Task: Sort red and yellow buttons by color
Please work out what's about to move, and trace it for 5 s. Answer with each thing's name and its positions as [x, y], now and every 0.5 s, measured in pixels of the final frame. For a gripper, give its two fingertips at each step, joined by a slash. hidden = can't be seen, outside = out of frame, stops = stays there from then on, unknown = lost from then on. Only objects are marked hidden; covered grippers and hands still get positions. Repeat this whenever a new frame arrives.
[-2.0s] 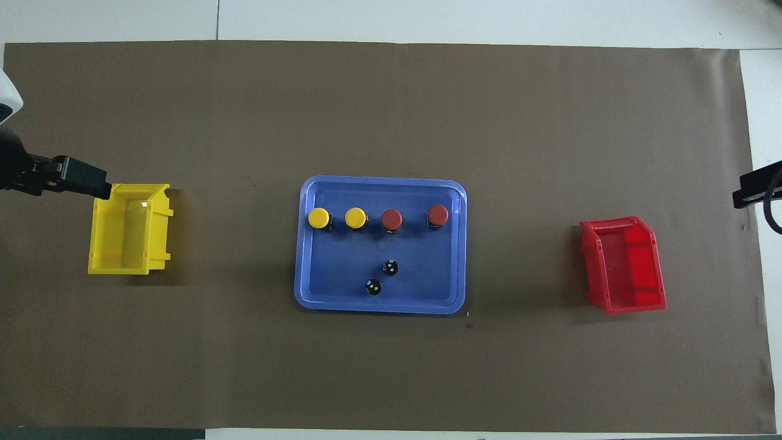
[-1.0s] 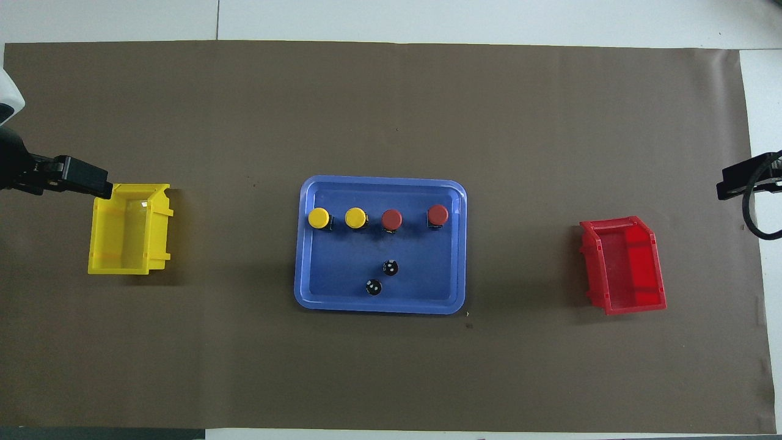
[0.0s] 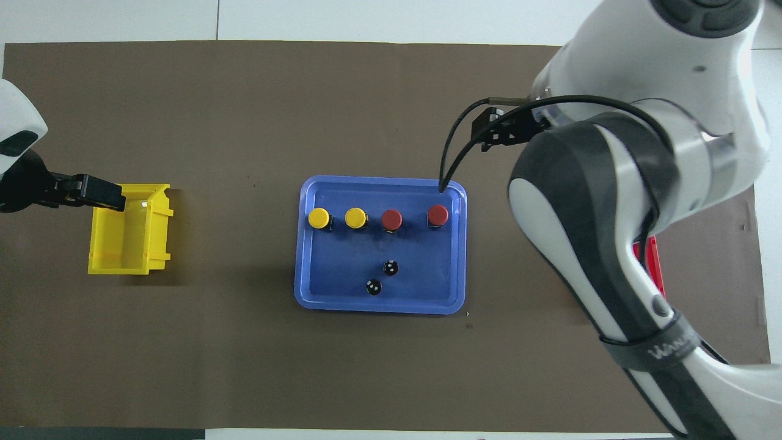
red button: [437, 216] [437, 216] hidden hidden hidden hidden hidden hidden [508, 185] hidden hidden
robot's left gripper: [117, 202]/[55, 200] [154, 204]/[95, 203] [154, 204]/[95, 203] [154, 204]/[95, 203] [154, 204]/[95, 203] [153, 204]/[94, 203] [153, 204]/[94, 203] [154, 203]/[95, 202] [250, 196]/[195, 199] [328, 200]/[284, 205] [328, 210]/[293, 214]
robot's right gripper: [548, 149]/[489, 144] [487, 171]/[437, 168] [464, 202]/[417, 201] [464, 203]/[420, 204] [461, 205]/[422, 206] [460, 207]/[423, 207] [455, 211]/[426, 211] [447, 211]/[430, 212] [523, 174]/[503, 175] [641, 213]/[621, 215] [650, 248]/[631, 251]

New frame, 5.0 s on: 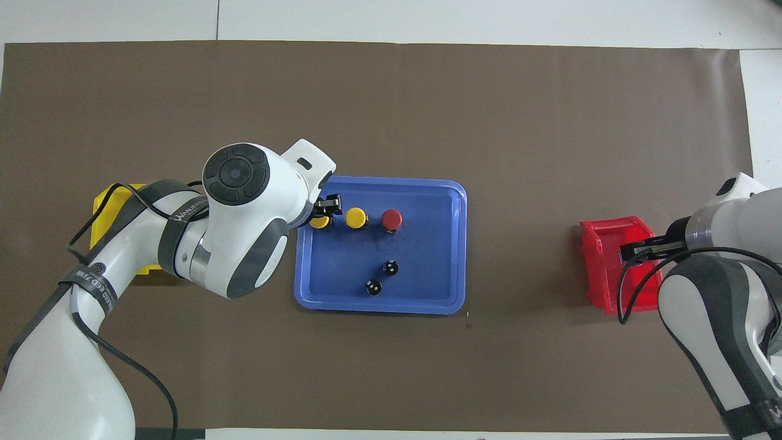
yellow button: [319, 219] [319, 219] [319, 219] hidden hidden [291, 222] [179, 206] [129, 218] [122, 236] [125, 243] [125, 243]
robot's left gripper: [328, 210]/[293, 214] [330, 215]/[299, 219] [330, 213]/[302, 217] [336, 218]/[309, 222] [330, 217]/[309, 220] [315, 219]/[293, 222] [183, 197]/[159, 200] [108, 208]/[85, 210] [114, 230]/[93, 233] [129, 240]/[109, 243] [130, 240]/[107, 244]
robot's right gripper: [650, 248]/[631, 251] [653, 264]/[635, 267] [639, 275]/[622, 278] [633, 280]/[615, 282] [634, 279]/[615, 282] [642, 277]/[611, 281] [638, 247]/[602, 252] [537, 196]/[486, 194] [425, 189]/[381, 185] [416, 197]/[376, 193] [417, 205]/[378, 202]

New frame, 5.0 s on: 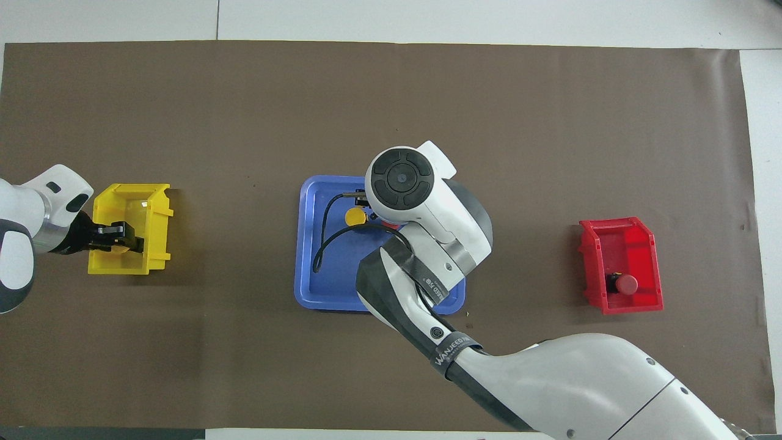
red button: [391, 220] hidden hidden hidden [448, 198] [564, 195] hidden hidden hidden hidden hidden
robot's left gripper: [130, 240]/[106, 244] [125, 234]/[97, 238] [107, 219]/[52, 224] [87, 211]/[21, 210] [69, 198]/outside [75, 197]/[5, 195] [102, 192]/[34, 193] [267, 207]/[212, 214] [345, 220]/[296, 230] [364, 217]/[319, 227] [370, 213]/[327, 224]
robot's right gripper: [417, 205]/[378, 202] [414, 213]/[376, 211] [412, 216]/[378, 214] [404, 217]/[381, 216] [425, 201]/[405, 199] [589, 184]/[565, 185] [648, 210]/[626, 212] [643, 235]/[623, 238] [639, 240]/[619, 242] [634, 242]/[614, 244] [633, 243]/[611, 246]

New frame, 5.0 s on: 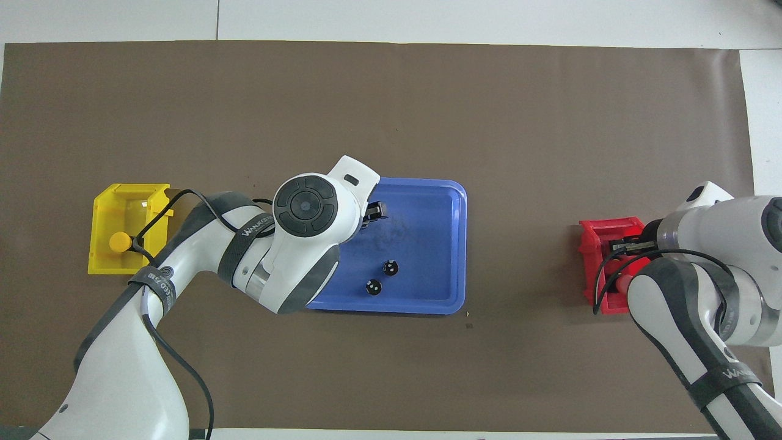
yellow button: hidden hidden hidden [332, 212] [208, 174] [113, 173] [116, 189] [120, 204] [122, 204] stops
robot's left gripper: [370, 213]/[327, 224] [369, 208]/[335, 217] [363, 209]/[343, 216] [350, 205]/[330, 212] [212, 162]/[190, 167] [110, 162]/[87, 164] [121, 180]/[100, 182] [122, 194]/[100, 196] [131, 197]/[111, 200] [133, 197]/[111, 200] [126, 192]/[94, 196]
robot's right gripper: [633, 243]/[611, 246] [658, 229]/[622, 235] [718, 213]/[660, 221] [773, 208]/[704, 211] outside/[745, 193] outside/[750, 198] stops

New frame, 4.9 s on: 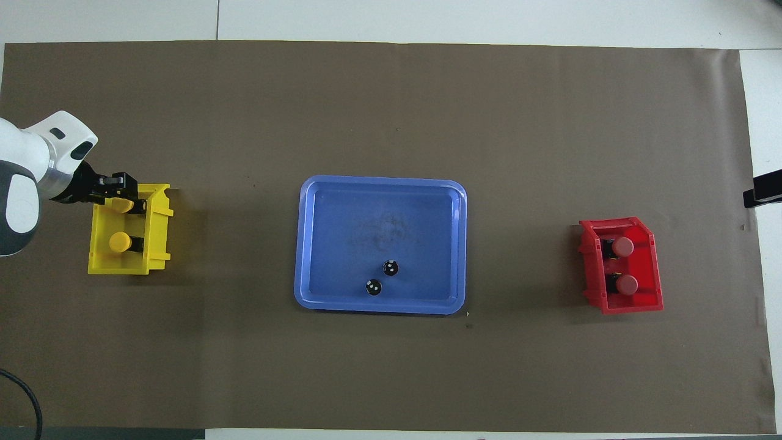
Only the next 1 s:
robot's left gripper: [130, 193]/[98, 197] [119, 183]/[65, 183] [77, 195]/[9, 192]

